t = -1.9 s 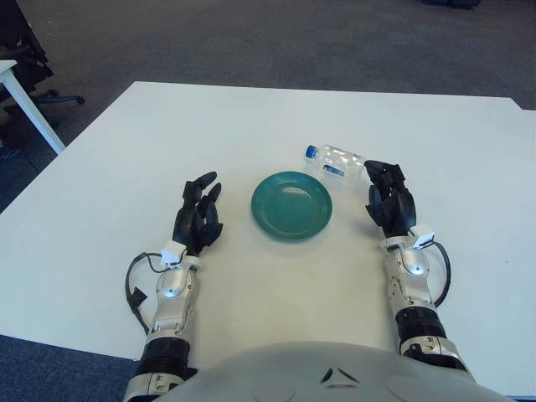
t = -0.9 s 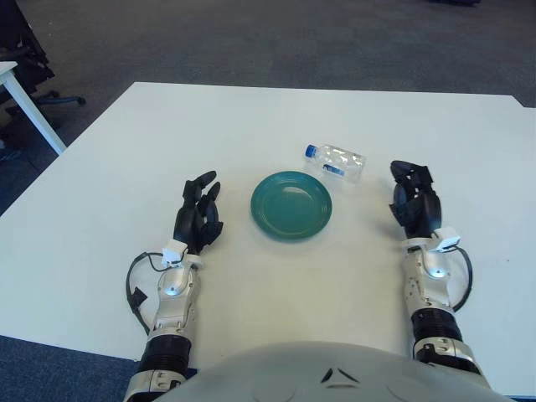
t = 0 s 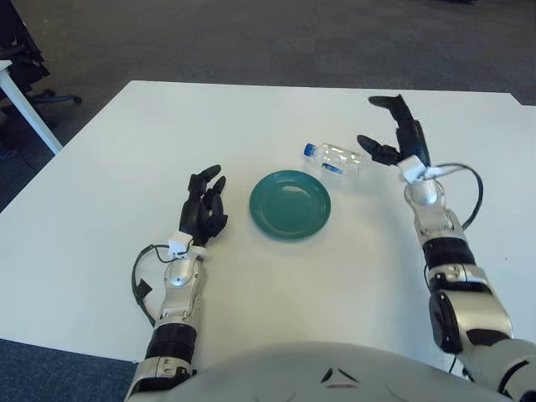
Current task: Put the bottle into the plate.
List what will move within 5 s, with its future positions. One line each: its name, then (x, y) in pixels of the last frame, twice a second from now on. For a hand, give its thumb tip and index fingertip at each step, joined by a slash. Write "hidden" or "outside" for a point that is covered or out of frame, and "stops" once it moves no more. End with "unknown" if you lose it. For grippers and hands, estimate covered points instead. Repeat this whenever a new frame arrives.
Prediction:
left robot hand: (217, 195)/(219, 167) (223, 197)/(226, 167) (229, 199)/(232, 167) (235, 203)/(238, 169) (235, 207)/(238, 172) (233, 215)/(235, 178) (232, 223)/(233, 184) (231, 230)/(232, 189) (231, 234)/(231, 193) (230, 241)/(229, 199) (226, 246)/(225, 202)
right robot hand: (358, 137)/(369, 99) (347, 141)/(354, 100) (337, 145)/(338, 102) (328, 147)/(327, 103) (330, 151)/(329, 106) (325, 167)/(324, 126) (323, 173)/(322, 131) (322, 177)/(320, 135) (322, 178)/(320, 137) (328, 183)/(326, 143) (335, 187)/(335, 152)

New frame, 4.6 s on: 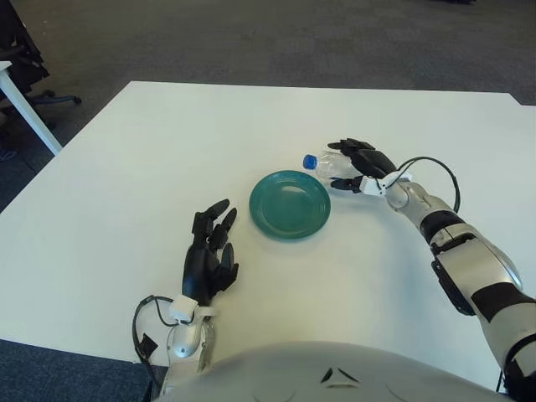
clear plastic bottle with blue cap: (335, 166) (338, 168) (341, 168) (345, 167) (349, 166) (342, 161) (324, 154) (307, 158) (297, 186) (298, 198) (301, 201)
right robot hand: (331, 184)/(328, 145) (337, 188)/(337, 153) (338, 190)/(343, 157) (342, 187)/(345, 155) (346, 185)/(348, 152) (339, 179)/(336, 146) (325, 174)/(316, 139) (313, 178)/(296, 142) (310, 199)/(283, 166) (312, 209)/(286, 179) (312, 216)/(291, 184)

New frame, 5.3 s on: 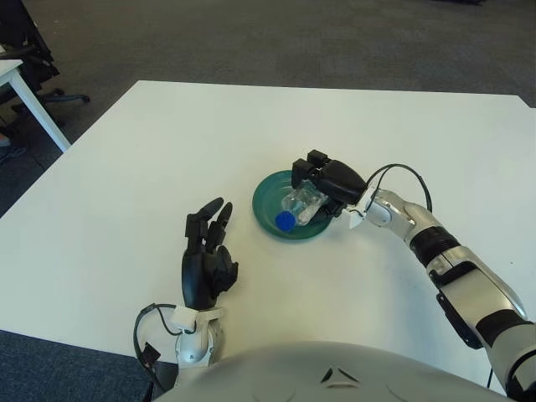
clear plastic bottle with blue cap: (302, 203) (303, 202) (304, 197) (295, 197) (292, 196) stops
left robot hand: (222, 246)/(222, 199) (220, 249)/(220, 199) (219, 249)/(220, 200) (219, 250)/(220, 199) (217, 252)/(218, 199) (215, 253)/(216, 199) (215, 253)/(216, 199) (215, 252)/(216, 199) (215, 247)/(215, 200) (213, 244)/(211, 201) (213, 243)/(210, 200)
right robot hand: (312, 220)/(294, 187) (312, 219)/(295, 186) (313, 214)/(296, 182) (309, 211)/(287, 175) (309, 208)/(282, 161) (310, 205)/(281, 149) (313, 200)/(284, 145) (328, 162)/(302, 111) (352, 134)/(329, 94) (366, 143)/(343, 117) (367, 159)/(350, 137)

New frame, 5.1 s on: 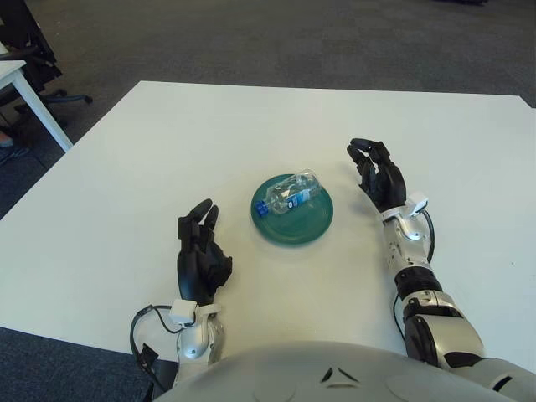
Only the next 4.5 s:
left robot hand: (213, 243)/(210, 200) (211, 234)/(210, 196) (205, 215)/(205, 185) (199, 196)/(198, 171) (202, 191)/(203, 168) (203, 187)/(205, 165) (207, 187)/(212, 166) (207, 188)/(214, 166) (204, 189)/(209, 168) (195, 195)/(200, 172)
right robot hand: (368, 162)/(351, 142) (363, 167)/(348, 147) (360, 170)/(346, 150) (354, 165)/(341, 146) (350, 162)/(338, 144) (351, 162)/(341, 143) (348, 163)/(337, 142) (343, 166)/(332, 143) (334, 170)/(322, 148) (332, 171)/(322, 148)

